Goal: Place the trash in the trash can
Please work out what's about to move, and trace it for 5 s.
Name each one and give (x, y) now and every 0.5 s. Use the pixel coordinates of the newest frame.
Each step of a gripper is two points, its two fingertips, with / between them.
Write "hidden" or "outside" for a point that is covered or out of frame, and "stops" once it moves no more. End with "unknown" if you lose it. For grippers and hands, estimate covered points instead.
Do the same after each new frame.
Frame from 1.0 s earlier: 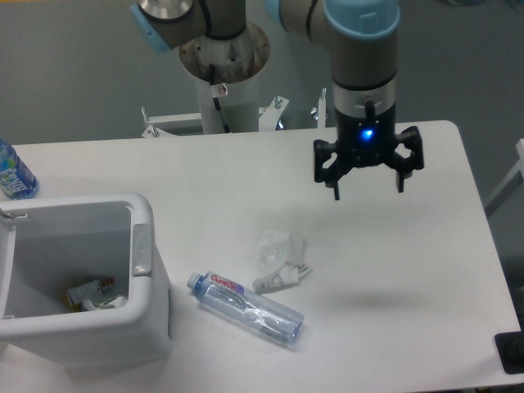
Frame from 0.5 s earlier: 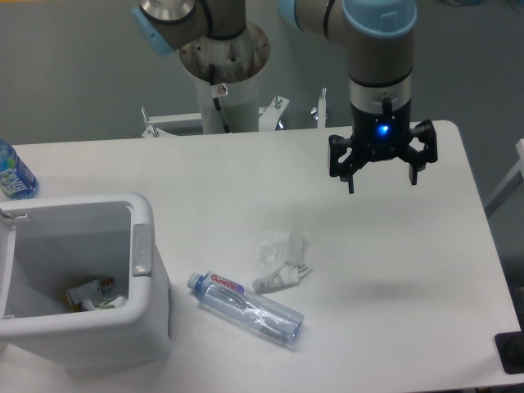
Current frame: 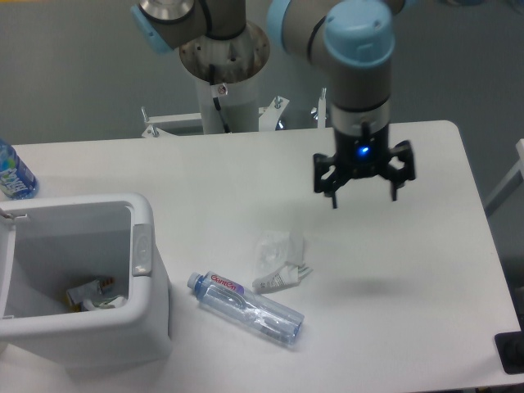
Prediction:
crumpled white plastic wrapper: (280, 262) (280, 262) (280, 262) (280, 262) (286, 265) (314, 270) (221, 284) (82, 275) (71, 283) (106, 295) (106, 295)
gripper: (391, 196)/(337, 203) (340, 217)/(293, 211) (312, 243)/(271, 231) (307, 246)/(282, 239) (296, 243)/(295, 242) (334, 242)/(334, 242) (286, 257)/(286, 257) (89, 243)/(89, 243) (91, 241)/(24, 216) (185, 233)/(114, 223) (314, 262)/(264, 279)

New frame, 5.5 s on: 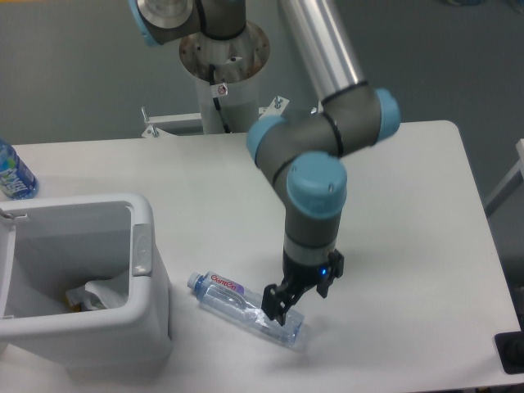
clear plastic bottle with red label: (247, 309) (247, 309) (247, 309) (260, 285) (261, 285) (267, 285) (288, 287) (320, 288) (249, 253) (172, 263) (125, 285)
gripper: (321, 294)/(283, 319) (304, 305)/(267, 328) (303, 308)/(266, 332) (295, 314)/(269, 330) (292, 312)/(268, 326) (296, 313)/(272, 327) (323, 310)/(297, 325) (371, 305)/(335, 321) (289, 254)/(239, 263) (112, 261)/(50, 259) (104, 272)/(12, 267)

